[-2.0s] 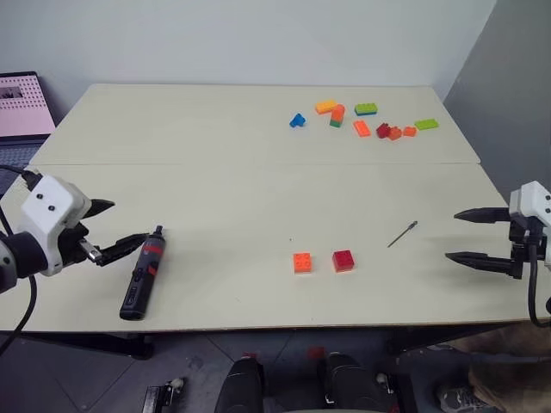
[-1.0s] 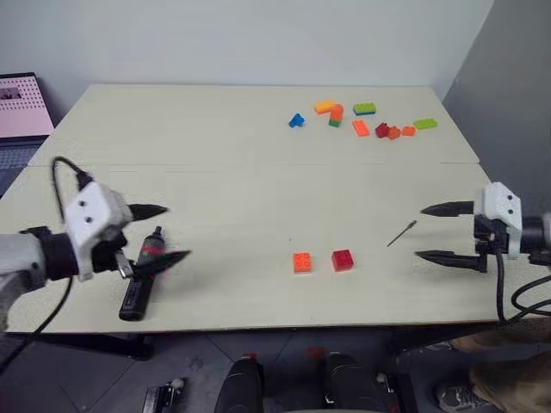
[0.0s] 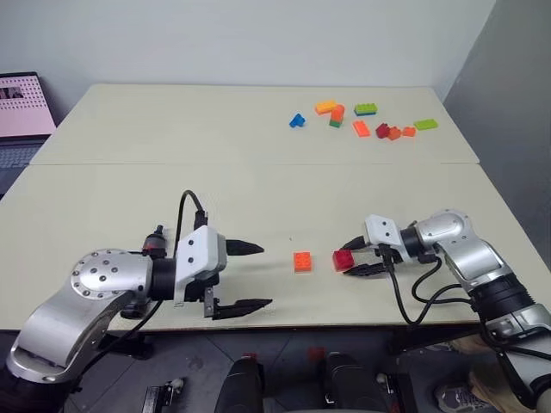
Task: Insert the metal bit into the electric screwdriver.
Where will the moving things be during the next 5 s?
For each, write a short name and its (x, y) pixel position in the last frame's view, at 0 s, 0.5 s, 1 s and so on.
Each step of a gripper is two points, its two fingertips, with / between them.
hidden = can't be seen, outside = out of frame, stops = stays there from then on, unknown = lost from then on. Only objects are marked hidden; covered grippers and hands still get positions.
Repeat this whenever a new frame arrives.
red toy brick: (343, 261) (385, 242) (440, 219) (461, 208) (463, 210) (465, 212) (466, 213) (456, 207) (456, 207) (456, 207) hidden
orange toy brick: (302, 262) (302, 262) (302, 262) (302, 262) (302, 261) (302, 259) (329, 234) (455, 230) (459, 228) (454, 225) hidden
left gripper: (264, 250)/(273, 300) (285, 240)/(293, 290) (305, 228)/(314, 280) (301, 231)/(310, 282) (280, 240)/(289, 290) (259, 250)/(268, 299) (273, 236)/(285, 285) (323, 231)/(331, 284) (320, 231)/(329, 281) (261, 214)/(283, 251) (161, 199)/(199, 219)
right gripper: (340, 250)/(343, 273) (386, 234)/(383, 249) (443, 213)/(434, 224) (443, 210)/(431, 221) (383, 227)/(375, 241) (323, 244)/(320, 261) (328, 226)/(322, 243) (461, 228)/(444, 232) (462, 225)/(446, 231) (468, 186)/(430, 204) (350, 196)/(346, 240)

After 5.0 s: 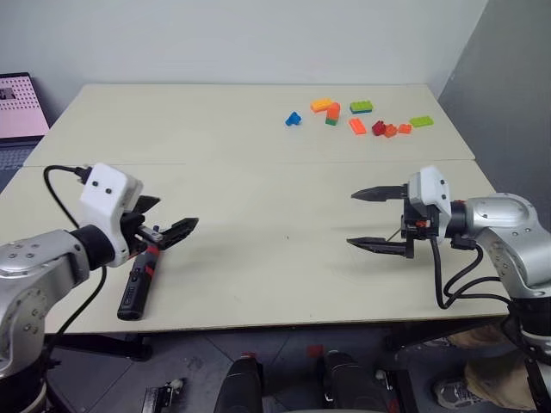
black electric screwdriver: (140, 275) (140, 275) (141, 274) (142, 271) (167, 261) (231, 237) (295, 213) (293, 213) stops
thin metal bit: (399, 231) hidden hidden hidden hidden hidden (402, 231) (402, 231) (402, 231) (402, 231) (395, 218)
left gripper: (161, 199)/(199, 219) (148, 225)/(166, 232) (148, 228)/(171, 234) (149, 228)/(168, 234) (176, 219)/(193, 225) (242, 196)/(258, 205) (308, 172)/(323, 186) (296, 177)/(312, 191) (296, 180)/(312, 194) (300, 184)/(315, 201) (300, 184)/(314, 201)
right gripper: (350, 196)/(346, 240) (324, 210)/(329, 256) (315, 213)/(325, 263) (314, 218)/(325, 268) (322, 214)/(329, 263) (340, 196)/(339, 244) (359, 178)/(349, 224) (365, 176)/(354, 222) (375, 182)/(368, 225) (388, 217)/(405, 250) (384, 208)/(395, 229)

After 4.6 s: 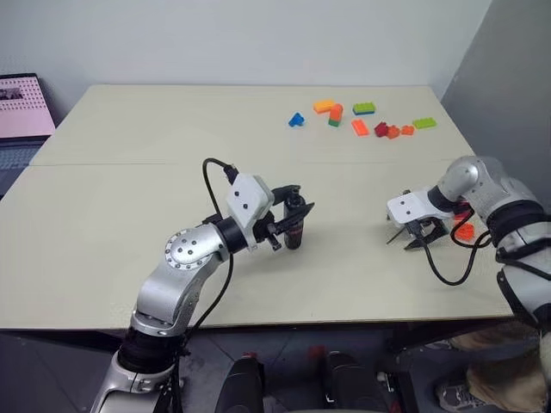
black electric screwdriver: (294, 218) (293, 217) (292, 216) (288, 213) (290, 208) (303, 206) stops
thin metal bit: (402, 231) (394, 214) (386, 197) (362, 175) (341, 123) (333, 111) (318, 118) (312, 132) (308, 139) stops
left gripper: (300, 186)/(314, 203) (300, 184)/(314, 201) (301, 182)/(314, 199) (293, 176)/(306, 191) (295, 171)/(309, 185) (309, 169)/(323, 184) stops
right gripper: (387, 219)/(404, 249) (384, 205)/(393, 225) (381, 192)/(383, 201) (360, 173)/(359, 177) (340, 122)/(338, 127) (332, 110)/(330, 115) (316, 118)/(315, 121) (310, 131)/(308, 135) (307, 139)/(305, 143) stops

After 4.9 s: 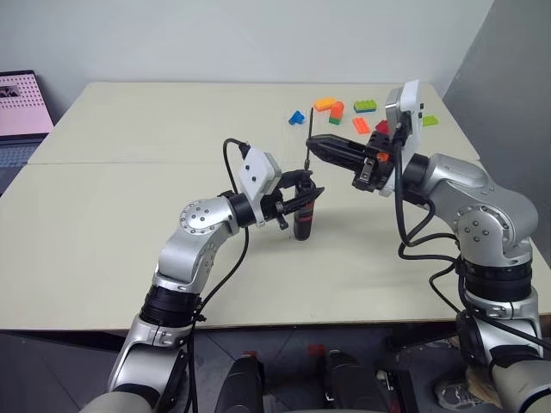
black electric screwdriver: (305, 206) (305, 206) (305, 206) (305, 206) (305, 206) (305, 206) (305, 206) (305, 207) (305, 207) (301, 204) (247, 164)
thin metal bit: (309, 140) (309, 139) (309, 139) (308, 141) (307, 143) (309, 142) (309, 144) (307, 149) (309, 155) (308, 153) (299, 138)
left gripper: (312, 171)/(325, 188) (312, 172)/(325, 188) (312, 172)/(325, 188) (312, 172)/(325, 188) (312, 172)/(325, 188) (312, 172)/(325, 188) (312, 172)/(325, 189) (312, 173)/(325, 191) (313, 174)/(325, 192) (310, 172)/(323, 189) (281, 148)/(286, 162)
right gripper: (307, 139)/(306, 143) (307, 138)/(306, 142) (307, 138)/(306, 141) (307, 140)/(305, 143) (305, 143)/(303, 146) (307, 141)/(305, 144) (307, 143)/(306, 146) (305, 148)/(304, 152) (308, 157)/(305, 164) (318, 157)/(308, 176) (389, 145)/(370, 178)

